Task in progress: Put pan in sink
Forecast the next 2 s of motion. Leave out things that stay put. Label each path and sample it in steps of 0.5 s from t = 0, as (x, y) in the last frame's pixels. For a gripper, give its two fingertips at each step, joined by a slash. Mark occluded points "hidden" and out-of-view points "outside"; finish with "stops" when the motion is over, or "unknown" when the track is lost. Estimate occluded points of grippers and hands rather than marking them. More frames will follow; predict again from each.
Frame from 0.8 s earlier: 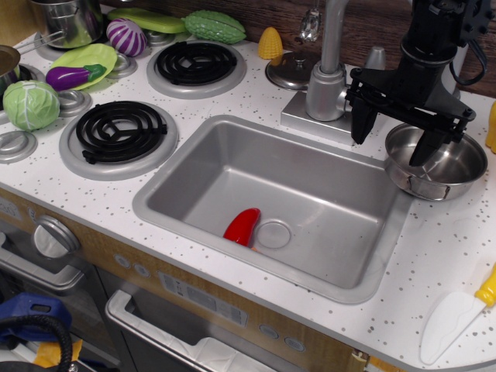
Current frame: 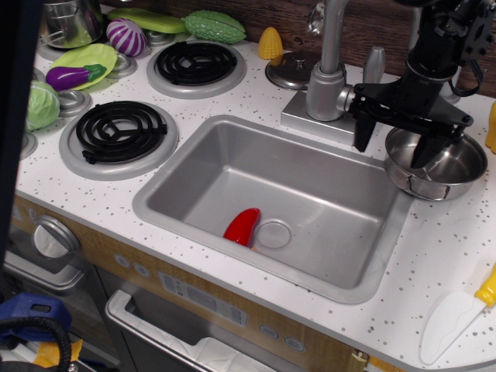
small steel pan: (436, 161) (436, 161) (429, 169) (382, 175) (334, 182)
black robot gripper: (360, 150)/(416, 167) (359, 163)/(412, 172) (356, 170)/(388, 171) (317, 170)/(340, 173) (278, 170)/(293, 175)

